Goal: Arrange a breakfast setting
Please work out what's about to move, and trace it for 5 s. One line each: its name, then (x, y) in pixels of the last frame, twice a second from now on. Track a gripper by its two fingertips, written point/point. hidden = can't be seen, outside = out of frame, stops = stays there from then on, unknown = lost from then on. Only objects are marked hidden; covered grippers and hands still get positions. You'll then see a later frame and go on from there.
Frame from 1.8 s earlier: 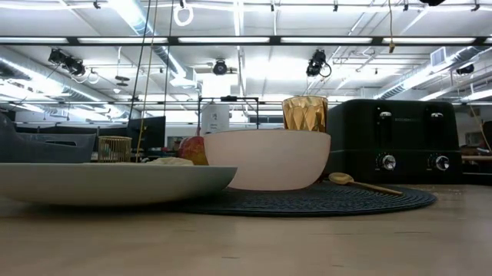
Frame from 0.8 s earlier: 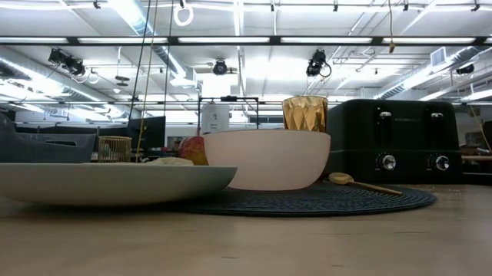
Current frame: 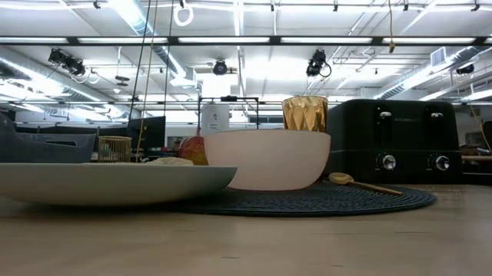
orange Pumpkin O's cereal box: hidden hidden hidden hidden (417, 10) (403, 25) (388, 40) (380, 48) (373, 57) (372, 54) (367, 51)
robot's left gripper: outside outside outside outside (198, 2)/outside (200, 25)/outside (178, 11)/outside (199, 9)/outside (182, 18)/outside (183, 19)/outside (181, 22)/outside
robot's right gripper: outside outside outside outside outside outside outside/(429, 23) outside/(415, 27) (436, 8)/(409, 36) outside/(409, 29) outside/(403, 22)

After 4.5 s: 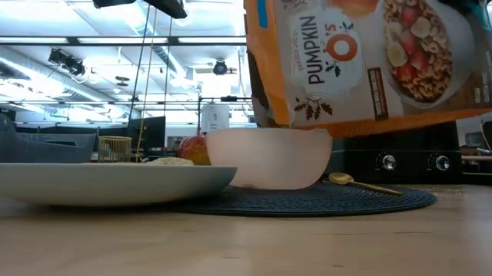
orange Pumpkin O's cereal box: (372, 54) (367, 51) (361, 49) (358, 45) (366, 44) (373, 28) (384, 34) (384, 48) (385, 52) (386, 48) (385, 47)
robot's left gripper: (183, 19)/outside (181, 22)/outside (184, 25)/outside (184, 24)/outside (184, 23)/outside (190, 18)/outside outside (223, 3)/outside (228, 8)/outside stops
robot's right gripper: outside/(409, 29) outside/(403, 22) outside/(395, 17) outside/(391, 13) outside/(399, 10) outside/(410, 9) outside/(420, 16) outside/(420, 29) stops

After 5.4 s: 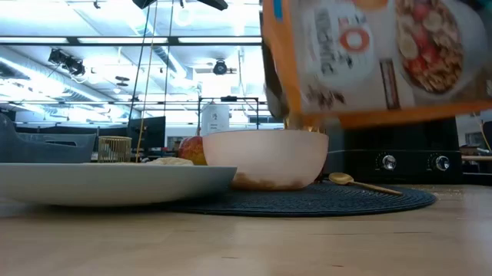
orange Pumpkin O's cereal box: (387, 46) (386, 47) (391, 46) (386, 39) (386, 39) (387, 37) (381, 37) (381, 38) (384, 29) (388, 19) (401, 15)
robot's left gripper: (227, 8)/outside (227, 9)/outside (227, 7)/outside (232, 0)/outside (232, 0)/outside outside outside outside outside outside outside
robot's right gripper: outside/(419, 25) outside/(417, 26) outside/(425, 27) outside/(422, 22) outside/(422, 21) outside/(423, 19) outside/(419, 19) outside/(416, 18) outside/(413, 12) outside outside

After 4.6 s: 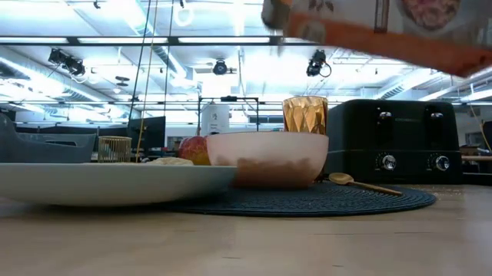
orange Pumpkin O's cereal box: (388, 17) (404, 15) (420, 13) (424, 12) (415, 12) (415, 13) (396, 18) (338, 19) (251, 24) (181, 48) (145, 78)
robot's left gripper: outside outside outside outside outside outside outside outside outside outside (150, 52)/(150, 52)

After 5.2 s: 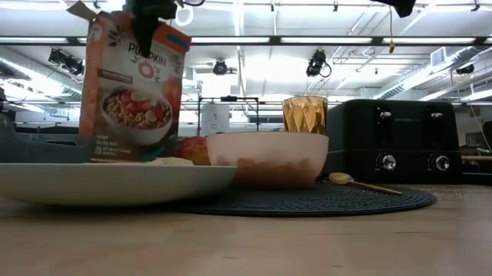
orange Pumpkin O's cereal box: (136, 92) (169, 94) (197, 102) (209, 105) (212, 105) (215, 104) (206, 103) (205, 106) (199, 105) stops
robot's left gripper: (146, 57)/(146, 57) (176, 59)/(176, 59) (206, 76)/(206, 76) (212, 74)/(214, 74) (219, 71)/(221, 69) (217, 72)/(217, 72) (210, 71)/(210, 71) (209, 74)/(209, 75) (203, 72)/(203, 72) stops

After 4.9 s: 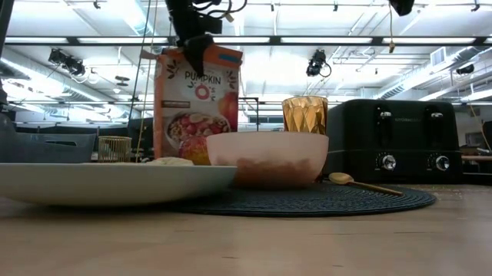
robot's left gripper: (202, 76)/(202, 76) (204, 74)/(206, 75) (201, 74)/(201, 74) (202, 81)/(202, 81) (202, 73)/(204, 75) (206, 37)/(211, 35) outside outside outside outside outside

